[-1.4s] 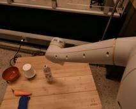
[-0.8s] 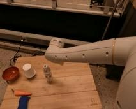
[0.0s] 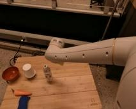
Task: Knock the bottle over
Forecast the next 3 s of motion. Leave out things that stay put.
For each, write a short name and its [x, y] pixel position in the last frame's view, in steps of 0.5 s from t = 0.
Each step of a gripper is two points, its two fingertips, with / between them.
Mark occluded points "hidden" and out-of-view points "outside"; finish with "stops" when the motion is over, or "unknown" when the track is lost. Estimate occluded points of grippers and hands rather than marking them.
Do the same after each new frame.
small white bottle: [48, 74] [48, 74] [48, 74] [48, 74] [48, 74] [42, 82] [40, 100]
robot's right gripper: [60, 64]/[45, 59] [60, 64]/[45, 58] [60, 64]/[44, 58] [57, 67]/[49, 64] [52, 66]/[51, 66] [46, 77]/[45, 77] [46, 94]/[42, 94]

